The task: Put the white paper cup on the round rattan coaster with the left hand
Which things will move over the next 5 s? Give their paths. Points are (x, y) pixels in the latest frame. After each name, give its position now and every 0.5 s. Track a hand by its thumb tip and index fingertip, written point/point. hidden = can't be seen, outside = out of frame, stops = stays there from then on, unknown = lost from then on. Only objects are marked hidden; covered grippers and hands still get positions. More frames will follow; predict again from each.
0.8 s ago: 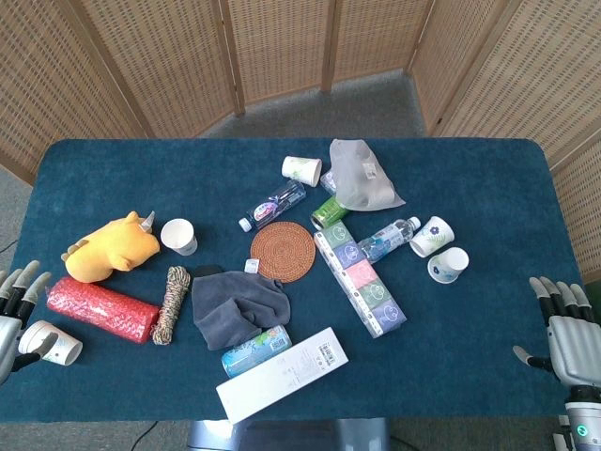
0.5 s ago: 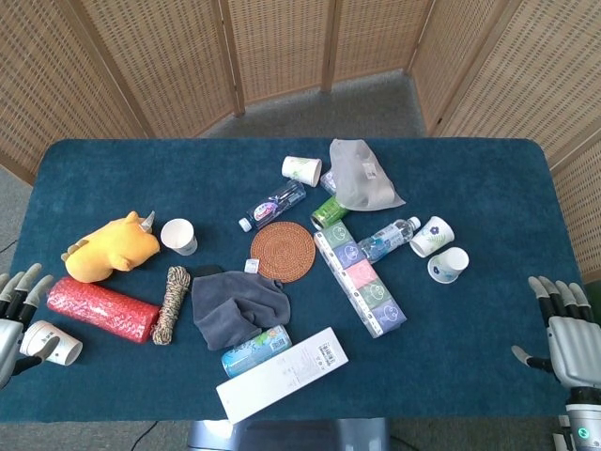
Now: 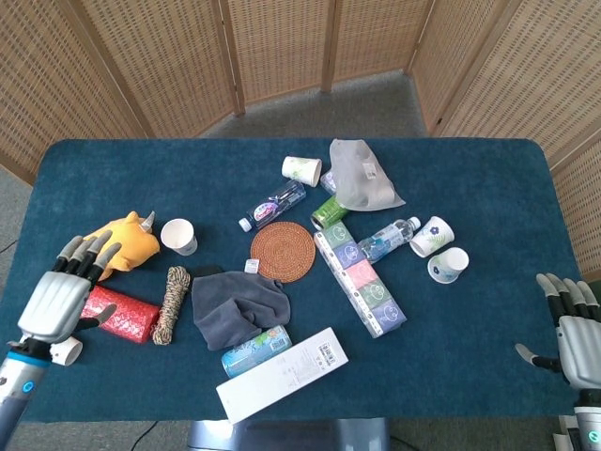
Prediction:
white paper cup: (178, 237) (178, 237) (178, 237) (179, 237) (181, 238) (203, 232) (244, 236) (274, 240) (281, 240) stops
left robot hand: (114, 306)/(119, 244) (160, 268)/(176, 209) (177, 256)/(191, 202) (178, 255)/(192, 201) (179, 253)/(193, 201) (202, 245)/(214, 192) (240, 251)/(256, 197) (270, 256)/(287, 204) (275, 257)/(290, 205) (266, 257)/(285, 203) (204, 244)/(218, 185)
right robot hand: (517, 346)/(539, 275) (523, 345)/(548, 274) (530, 343)/(558, 273) (536, 340)/(568, 271) (541, 338)/(576, 270) (539, 338)/(573, 270) (539, 339)/(574, 271) (541, 339)/(576, 271) (542, 339)/(577, 270) (542, 338)/(577, 270) (538, 338)/(572, 269)

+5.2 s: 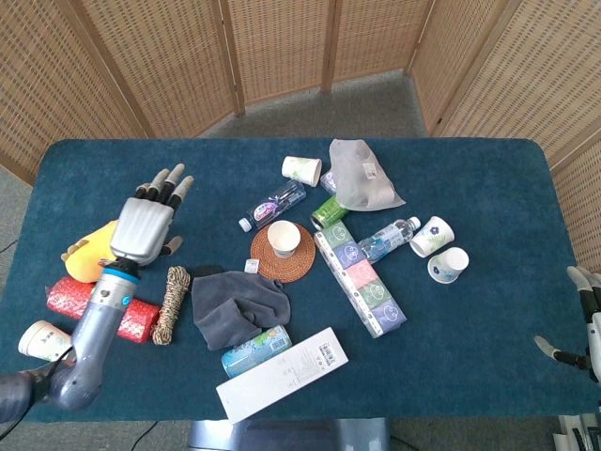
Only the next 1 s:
left robot hand: (179, 239)/(191, 178) (89, 287)/(96, 223) (46, 340)/(37, 277)

